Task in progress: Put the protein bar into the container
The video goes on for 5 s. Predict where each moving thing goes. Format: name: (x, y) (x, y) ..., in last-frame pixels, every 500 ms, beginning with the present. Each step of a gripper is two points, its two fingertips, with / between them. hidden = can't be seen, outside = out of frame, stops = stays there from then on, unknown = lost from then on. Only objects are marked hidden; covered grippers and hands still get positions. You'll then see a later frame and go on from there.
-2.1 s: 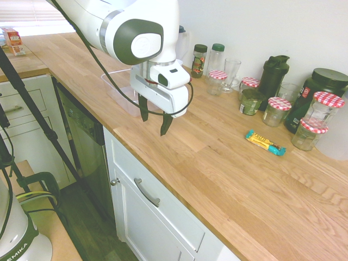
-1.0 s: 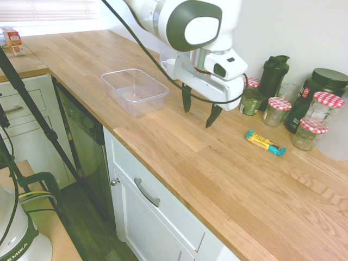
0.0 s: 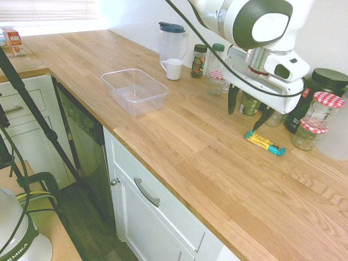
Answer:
gripper: (257, 129)/(235, 114) (286, 135)/(260, 122) (289, 132)/(263, 121) (289, 126)/(261, 120) (292, 125)/(265, 126) (285, 124)/(262, 128) (279, 121)/(262, 129) (276, 120)/(263, 129) (274, 124)/(262, 133) (275, 131)/(265, 140) (275, 134)/(265, 142)

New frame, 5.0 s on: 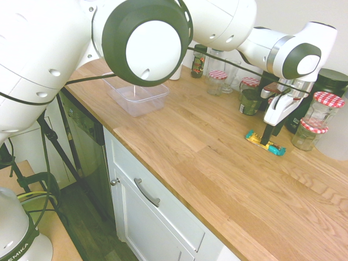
yellow and teal protein bar: (265, 143) (265, 143) (265, 143) (265, 143) (267, 141) (269, 140) (271, 142) (274, 144) (272, 138) (266, 126) (245, 112)
gripper: (275, 134)/(265, 142) (274, 136)/(264, 144) (273, 137)/(264, 145) (274, 138)/(265, 146) (276, 138)/(268, 145) (275, 139)/(270, 144) (275, 140)/(271, 143) (280, 144)/(276, 148) (277, 137)/(274, 141) (271, 126)/(267, 131) (253, 112)/(249, 118)

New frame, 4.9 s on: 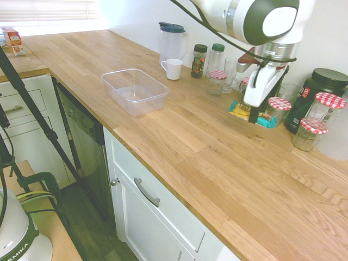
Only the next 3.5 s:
yellow and teal protein bar: (252, 115) (223, 104) (191, 91) (169, 85) (147, 79) (139, 75) (138, 78) (138, 80)
gripper: (261, 116)/(257, 121) (230, 103)/(225, 109) (198, 88)/(193, 93) (173, 80)/(167, 84) (155, 76)/(149, 81) (146, 72)/(140, 76) (145, 76)/(139, 80) (145, 81)/(139, 84)

